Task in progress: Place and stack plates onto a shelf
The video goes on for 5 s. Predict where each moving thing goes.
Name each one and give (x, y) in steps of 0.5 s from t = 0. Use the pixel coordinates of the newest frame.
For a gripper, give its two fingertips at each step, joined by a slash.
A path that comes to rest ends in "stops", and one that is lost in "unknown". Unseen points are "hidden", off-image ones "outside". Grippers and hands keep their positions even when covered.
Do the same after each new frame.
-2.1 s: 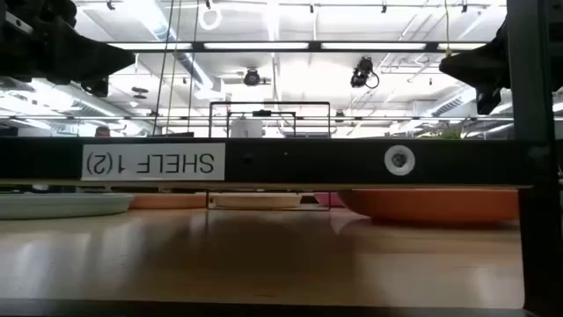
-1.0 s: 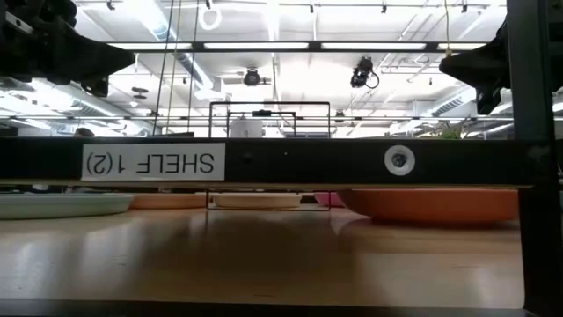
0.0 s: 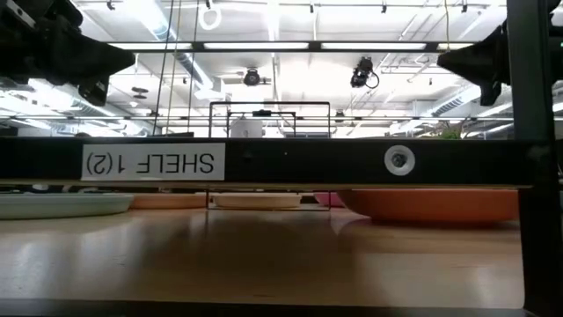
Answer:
blue-gray plate: hidden hidden hidden hidden hidden hidden hidden (387, 116) (306, 94) (259, 153) hidden
robot's left gripper: (136, 64)/(135, 63) (121, 11)/(118, 8) outside outside outside stops
robot's right gripper: (438, 58)/(438, 61) (438, 52)/(438, 55) (415, 112)/(415, 113) (407, 159)/(411, 160) (408, 187)/(417, 184) (419, 205)/(423, 203) (408, 171)/(408, 171) (411, 97)/(411, 97) (351, 88)/(350, 88) (304, 155)/(302, 154) (302, 150)/(295, 146)

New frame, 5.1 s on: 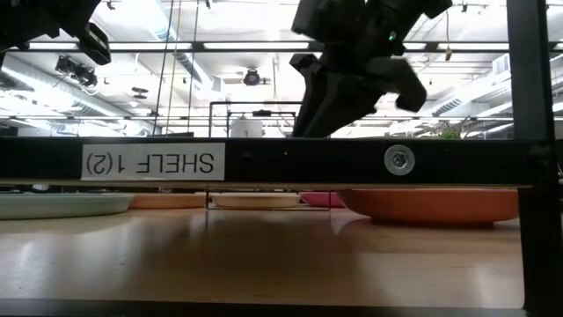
red-orange plate: (431, 203) (431, 203) (431, 203) (431, 203) (433, 203) (448, 173) (442, 132) (344, 87) (273, 101) (258, 128) (245, 151)
robot's right gripper: (304, 142)/(296, 137) (395, 137)/(380, 136) (461, 169)/(436, 164) (480, 205)/(456, 196) (493, 208)/(483, 206) (484, 194)/(483, 193) (476, 114)/(474, 114) (392, 59)/(391, 59) (320, 98)/(319, 98) (303, 138)/(302, 138) (301, 137)/(294, 135)

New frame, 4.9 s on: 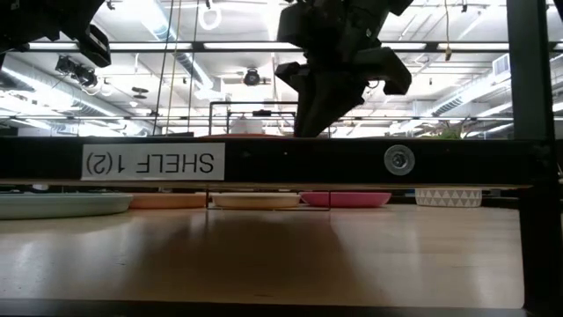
dark green plate: hidden hidden hidden hidden hidden hidden hidden (527, 186) (460, 118) (351, 79) (273, 99)
robot's right gripper: (303, 140)/(297, 139) (334, 116)/(326, 115) (434, 127)/(422, 130) outside/(560, 182) outside outside outside outside (554, 93)/(552, 93) (437, 77)/(435, 77) (349, 104)/(348, 104)

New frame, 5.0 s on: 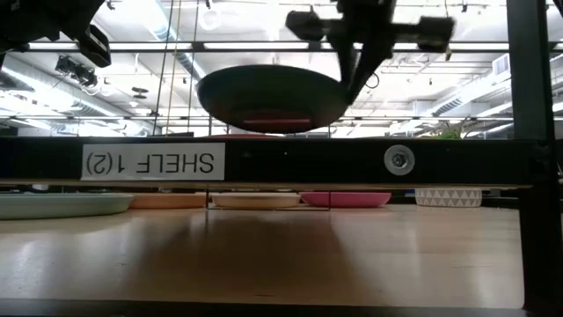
dark green plate: (273, 99) (252, 122) (248, 133) (247, 140) stops
pink plate: (346, 199) (346, 199) (346, 199) (346, 199) (346, 199) (346, 199) (346, 199) (346, 199) (344, 156) (343, 102) (336, 55)
robot's right gripper: (349, 104)/(348, 104) (318, 142)/(316, 141) (317, 143)/(307, 139) (360, 120)/(342, 118) (385, 157)/(373, 156) (367, 168)/(361, 165) (357, 171)/(355, 168) (364, 202)/(361, 198) (365, 194)/(365, 194) (357, 126)/(357, 126) (345, 47)/(345, 47)

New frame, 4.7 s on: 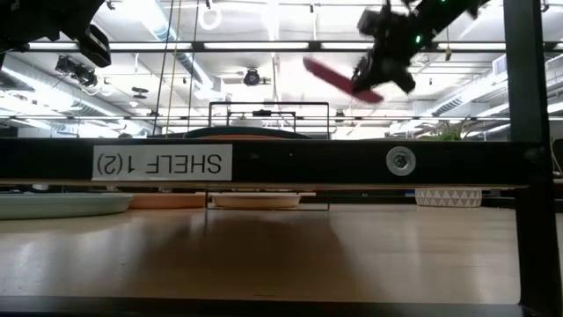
pink plate: (342, 81) (332, 38) (317, 11) (285, 59) (259, 117) (258, 127) (256, 137) stops
robot's left gripper: outside outside outside outside outside outside outside outside outside (142, 38)/(142, 37) (163, 86)/(164, 84)
robot's right gripper: (353, 91)/(353, 91) (343, 26)/(343, 26) (338, 13)/(338, 13) (316, 65)/(315, 64) (302, 130)/(300, 129) (304, 133)/(299, 131) (304, 73)/(302, 74) (352, 103)/(349, 103) (390, 127)/(387, 127) (409, 115)/(407, 117) (411, 115)/(408, 117)

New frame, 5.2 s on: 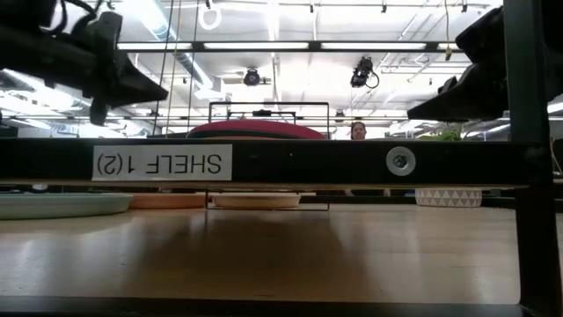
light orange plate: (164, 201) (164, 201) (164, 201) (162, 200) (144, 193) (149, 122) (213, 13) (245, 5) (243, 36) (245, 75) (228, 93)
robot's left gripper: (169, 97)/(169, 96) (161, 161)/(164, 157) (165, 176)/(168, 176) (156, 200)/(156, 203) (152, 203)/(152, 203) (163, 118)/(163, 118) outside outside outside (185, 6)/outside (147, 53)/(129, 37)

